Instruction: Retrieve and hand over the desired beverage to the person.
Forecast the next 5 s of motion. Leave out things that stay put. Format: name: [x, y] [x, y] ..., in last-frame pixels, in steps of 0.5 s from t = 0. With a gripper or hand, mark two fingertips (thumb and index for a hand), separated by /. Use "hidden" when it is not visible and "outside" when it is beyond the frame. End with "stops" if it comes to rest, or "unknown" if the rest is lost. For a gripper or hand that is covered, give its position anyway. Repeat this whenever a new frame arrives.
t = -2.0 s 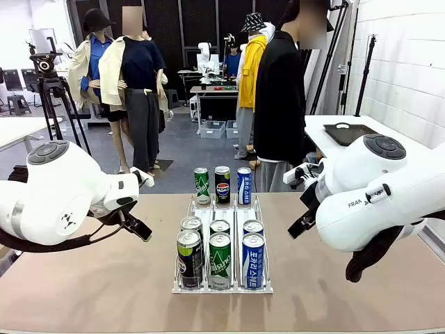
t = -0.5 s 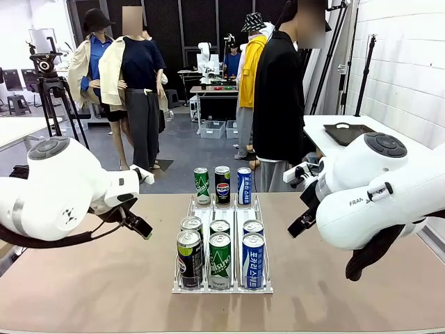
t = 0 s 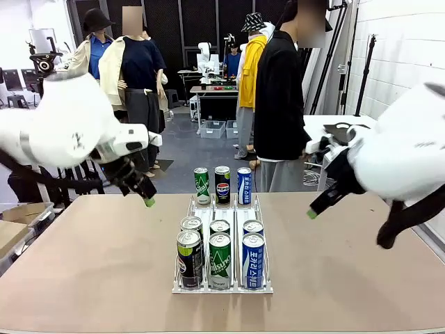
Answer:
black serving tray: [352, 135] [353, 135] [353, 131] [332, 120] [288, 126] [248, 136] [235, 149] [228, 157] [225, 159] [225, 161] [225, 163]
hand on the left: [313, 152]/[311, 160] [360, 132]/[358, 143] [360, 129]/[359, 139] [323, 115]/[320, 127] [258, 118]/[251, 132] [214, 128]/[204, 140] [201, 142]/[189, 152] [196, 150]/[182, 160] [192, 151]/[179, 162] [191, 152]/[179, 165] [190, 153]/[179, 167]
hand on the right: outside [332, 113]/[337, 118] outside [342, 104]/[342, 111] [313, 110]/[318, 119] [283, 123]/[290, 134] [274, 139]/[281, 150] [268, 148]/[276, 158] [265, 149]/[272, 160] [266, 152]/[272, 162] [266, 155]/[272, 165]
robot's left gripper: [151, 206]/[128, 195] [137, 179]/[115, 175] [110, 149]/[94, 161] [76, 143]/[67, 165] [64, 150]/[62, 173] [51, 145]/[51, 169] [47, 148]/[47, 171] stops
robot's right gripper: [330, 202]/[309, 216] [354, 184]/[335, 191] [378, 176]/[367, 176] [408, 173]/[409, 168] [413, 178]/[418, 174] [422, 180]/[428, 178] [425, 184]/[434, 184] stops

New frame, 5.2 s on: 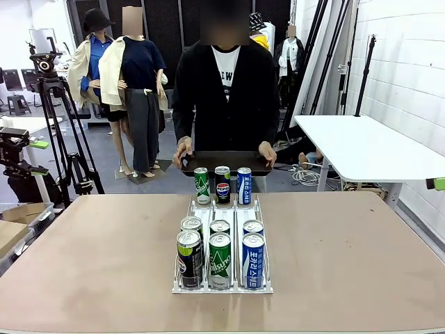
green Chilsung Cider can: [202, 186] [202, 186] [202, 186] [200, 167] [198, 148] [195, 127] [194, 120] [195, 121] [195, 122] [195, 130] [196, 150]
hand on the left: [190, 154]/[179, 168] [203, 165]/[185, 177] [209, 177]/[194, 191] [208, 162]/[193, 174] [206, 143]/[191, 154] [204, 122]/[189, 130] [203, 114]/[188, 121] [204, 115]/[188, 122] [204, 116]/[188, 123] [204, 124]/[189, 133] [205, 144]/[190, 155]

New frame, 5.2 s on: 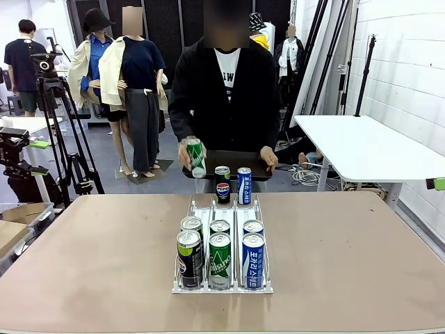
green Chilsung Cider can: [197, 158] [201, 186] stops
hand on the left: [205, 152]/[190, 164] [209, 178]/[193, 189] [206, 171]/[186, 185] [200, 165]/[181, 180] [192, 160]/[178, 173] [184, 155]/[175, 166] stops
robot's left gripper: [47, 148]/[48, 172] [47, 148]/[48, 172] [47, 148]/[48, 172] [47, 148]/[48, 172] [47, 148]/[48, 172] [47, 148]/[48, 172] [47, 146]/[50, 171] [65, 147]/[68, 174] [80, 158]/[84, 187] [91, 155]/[93, 183] [128, 156]/[123, 181]

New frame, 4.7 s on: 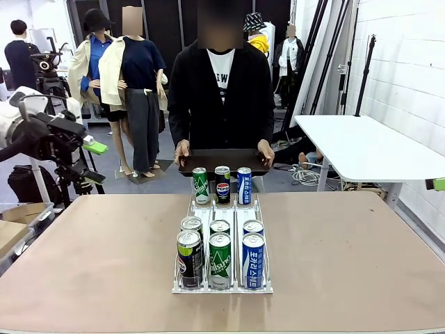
robot's left gripper: [102, 153]/[102, 180] [146, 159]/[137, 181] [181, 169]/[163, 185] [206, 191]/[182, 200] [226, 206]/[197, 208] [240, 213]/[206, 210] [244, 218]/[208, 213] [245, 221]/[207, 218] stops

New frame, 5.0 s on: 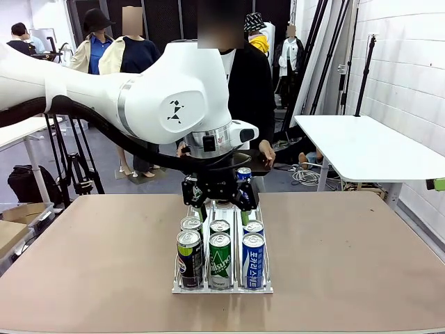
robot's left gripper: [245, 223]/[207, 219] [245, 227]/[209, 220] [243, 226]/[208, 220] [239, 230]/[205, 223] [237, 238]/[203, 230] [236, 246]/[203, 237] [241, 254]/[208, 244] [242, 253]/[210, 244] [236, 249]/[215, 244] stops

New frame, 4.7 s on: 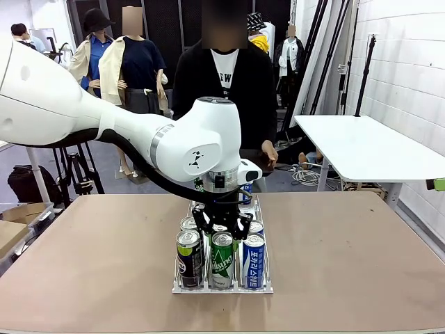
green Chilsung Cider can: [222, 260] [222, 259] [238, 227] [236, 188] [203, 159] [173, 142] [127, 144] [98, 152] [96, 157] [93, 161] [93, 161]
green Chilsung Cider can: [220, 246] [220, 246] [217, 260] stops
robot's left gripper: [235, 249]/[214, 244] [236, 247]/[215, 242] [252, 212]/[230, 207] [251, 174]/[228, 171] [216, 144]/[196, 143] [181, 126]/[161, 126] [137, 129]/[115, 128] [109, 136]/[87, 136] [104, 144]/[81, 146] stops

